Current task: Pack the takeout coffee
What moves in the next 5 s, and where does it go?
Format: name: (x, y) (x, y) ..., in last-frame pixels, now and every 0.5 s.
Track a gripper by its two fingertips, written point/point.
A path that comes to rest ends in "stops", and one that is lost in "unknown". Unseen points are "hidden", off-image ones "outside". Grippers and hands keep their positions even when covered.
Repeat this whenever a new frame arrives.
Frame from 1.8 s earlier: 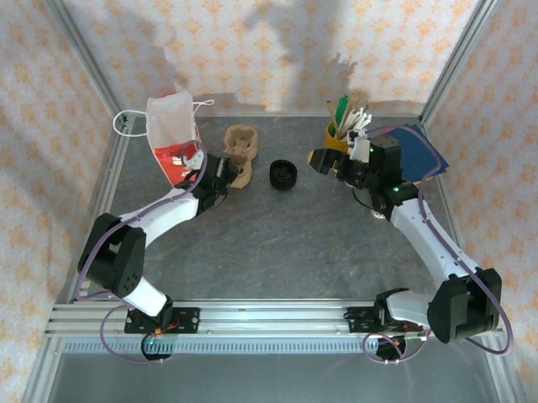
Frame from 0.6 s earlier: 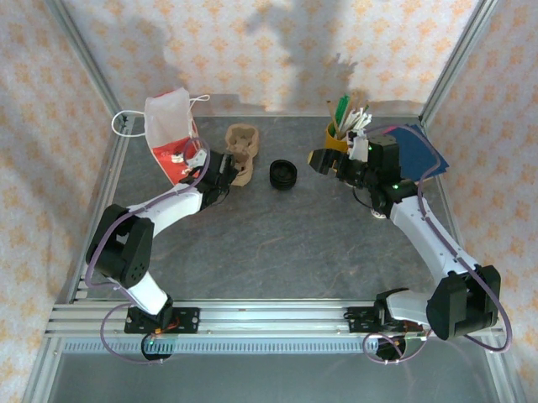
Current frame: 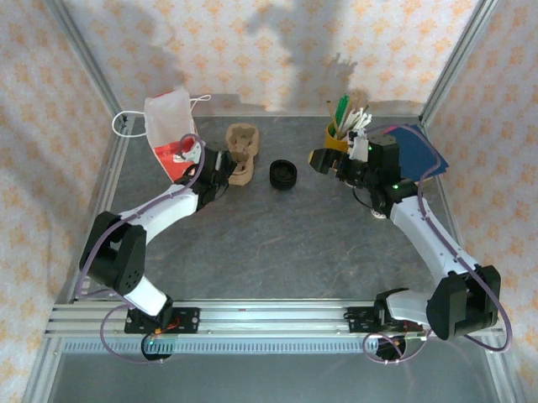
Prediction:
brown pulp cup carrier: (241, 153) (241, 153) (241, 153) (242, 152) (243, 148) (244, 135) (250, 123) (247, 138) (249, 152) stops
robot's left gripper: (226, 160)/(226, 160) (220, 168)/(231, 154) (218, 172)/(227, 161) (221, 172)/(227, 164) (225, 165)/(228, 161) (226, 158)/(226, 158) (224, 140)/(224, 140) (217, 163)/(217, 163) (216, 171)/(217, 171) stops
robot's right gripper: (311, 157)/(331, 163) (311, 156)/(331, 162) (311, 156)/(331, 162) (311, 156)/(331, 162) (311, 156)/(331, 162) (312, 156)/(332, 163) (301, 147)/(322, 147) (255, 164)/(279, 142) (252, 168)/(274, 144) (242, 156)/(261, 137) (243, 157)/(256, 144)

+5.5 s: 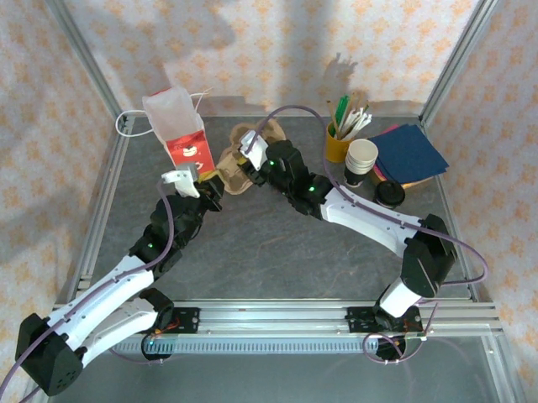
red and white paper bag: (180, 140) (180, 140) (180, 140) (180, 140) (183, 145) (199, 169) (215, 194) (233, 203) (244, 207) (245, 207) (249, 209)
brown pulp cup carrier: (250, 156) (256, 166) (258, 170) (260, 172) (263, 173) (268, 170) (274, 167) (276, 163) (255, 185) (255, 186) (256, 189)
robot's left gripper: (213, 172)/(218, 172) (165, 134)/(190, 124) (122, 98)/(141, 83) (142, 130)/(153, 122) (150, 134)/(152, 132) (150, 144)/(151, 144) (181, 181)/(181, 180) (209, 191)/(210, 191) (223, 190)/(224, 190) (226, 191)/(227, 191) (228, 192)/(229, 192)
robot's right gripper: (243, 158)/(253, 147) (249, 169)/(258, 159) (253, 172)/(262, 162) (256, 175)/(266, 164) (257, 175)/(266, 165) (263, 174)/(273, 163) (272, 170)/(282, 160) (271, 162)/(280, 149) (249, 185)/(254, 174) (247, 191)/(251, 182) (250, 192)/(255, 183)

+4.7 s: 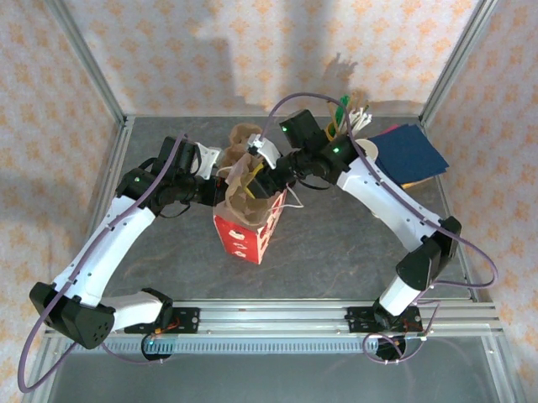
brown pulp cup carrier: (256, 188) (256, 190) (255, 191) (255, 193) (255, 196) (255, 199) (256, 206) (255, 207) (254, 209) stops
robot's right gripper: (246, 190)/(251, 181) (253, 195)/(258, 187) (253, 199)/(259, 190) (254, 198)/(260, 189) (256, 188)/(262, 179) (255, 201)/(260, 192) (257, 213)/(262, 204) (258, 214)/(263, 205) (259, 215)/(264, 205) (258, 219)/(263, 208) (255, 221)/(263, 203)

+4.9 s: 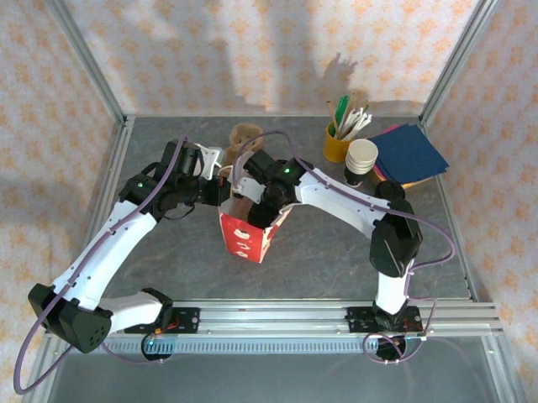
red and white paper bag: (253, 210) (256, 210) (266, 210) (258, 209) (252, 206) stops
brown pulp cup carrier: (254, 213) (260, 214) (276, 218) (265, 217) (257, 213) stops
robot's left gripper: (230, 189)/(231, 190) (230, 190)/(230, 190) (230, 189)/(231, 190) (230, 189)/(231, 189) (228, 189)/(228, 189) (230, 189)/(231, 189) (231, 190)/(232, 190) (232, 191)/(233, 191) (232, 191)/(232, 192) (224, 185)/(236, 187) (215, 175)/(232, 177)
robot's right gripper: (256, 222)/(264, 205) (245, 207)/(255, 186) (238, 172)/(259, 157) (233, 178)/(254, 168) (224, 172)/(243, 161) (224, 160)/(243, 148) (240, 138)/(258, 131) (232, 119)/(251, 114) (236, 94)/(258, 90) (242, 93)/(268, 98) (268, 154)/(288, 158)

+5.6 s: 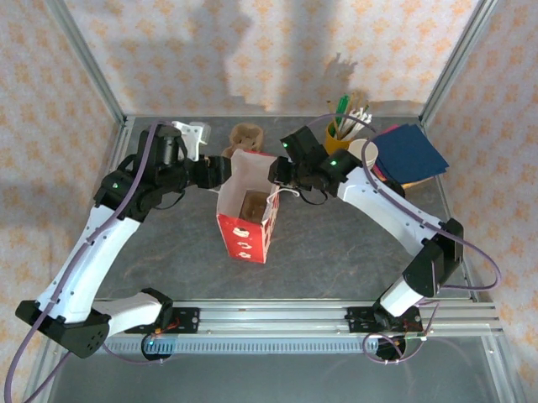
red and white paper bag: (249, 206) (254, 211) (257, 223) (242, 209) (244, 215) stops
brown pulp cup carrier: (252, 216) (255, 217) (258, 217) (247, 215) (248, 222) (250, 224) stops
robot's left gripper: (212, 162)/(230, 164) (211, 158)/(229, 161) (209, 153)/(226, 156) (232, 164)/(246, 166) (250, 195)/(257, 195) (253, 212)/(257, 213) (249, 225)/(250, 226) (254, 229)/(254, 229) (255, 238)/(255, 238) stops
robot's right gripper: (273, 175)/(282, 178) (272, 177)/(272, 177) (276, 186)/(276, 186) (269, 175)/(270, 175) (277, 188)/(277, 188) (280, 187)/(280, 187) stops

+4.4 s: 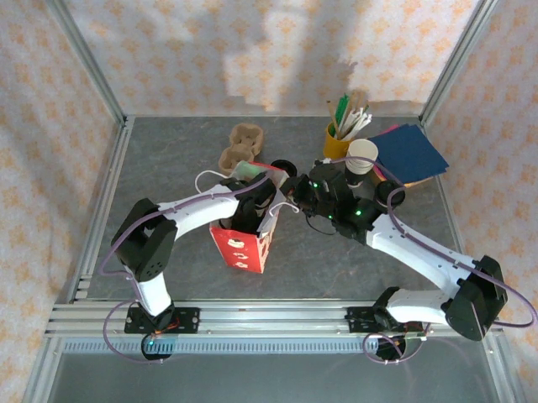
robot's left gripper: (257, 238)/(257, 239) (255, 236)/(256, 236) (260, 239)/(261, 239) (261, 237)/(262, 237) (263, 220)/(264, 220) (255, 193)/(262, 194) (233, 164)/(242, 164) (194, 153)/(207, 150) (201, 169)/(219, 167) (213, 185)/(226, 184) (225, 185)/(230, 183)
robot's right gripper: (282, 186)/(282, 186) (282, 185)/(282, 185) (281, 185)/(281, 185) (282, 184)/(283, 185) (285, 183)/(285, 183) (283, 183)/(283, 183) (270, 177)/(271, 178) (260, 161)/(276, 165) (360, 135)/(388, 151) (394, 179)/(419, 195) (385, 187)/(407, 198)

